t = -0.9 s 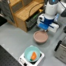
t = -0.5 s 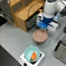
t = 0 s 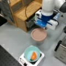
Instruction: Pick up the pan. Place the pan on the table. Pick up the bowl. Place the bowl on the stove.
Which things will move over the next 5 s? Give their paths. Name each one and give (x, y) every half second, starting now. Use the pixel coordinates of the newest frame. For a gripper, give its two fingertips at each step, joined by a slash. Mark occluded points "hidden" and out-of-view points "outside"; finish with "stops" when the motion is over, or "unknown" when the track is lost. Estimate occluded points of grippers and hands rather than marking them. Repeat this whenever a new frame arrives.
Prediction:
pink pan with white handle: (40, 33) (40, 31) (40, 29) (40, 27) (36, 25) (28, 26) (23, 27) (20, 29) (17, 33) (15, 36) (14, 39)
gripper: (44, 27)/(45, 28) (43, 26)/(45, 27) (44, 21)/(46, 22) (44, 19)/(46, 20) (42, 18)/(44, 19) (33, 18)/(35, 19) (27, 20)/(29, 21) (25, 23)/(27, 24) (22, 26)/(24, 27) (20, 29)/(22, 30) (19, 33)/(20, 34)

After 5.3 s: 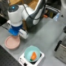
pink pan with white handle: (14, 41) (14, 42) (15, 44) (15, 44) stops
gripper: (19, 34)/(20, 36) (19, 37)/(21, 38) (20, 38)/(21, 39) (20, 38)/(21, 39) (18, 37)/(22, 40) (17, 36)/(23, 41) (17, 31)/(24, 35) (20, 24)/(27, 28) (26, 18)/(34, 23) (28, 19)/(37, 23) unknown

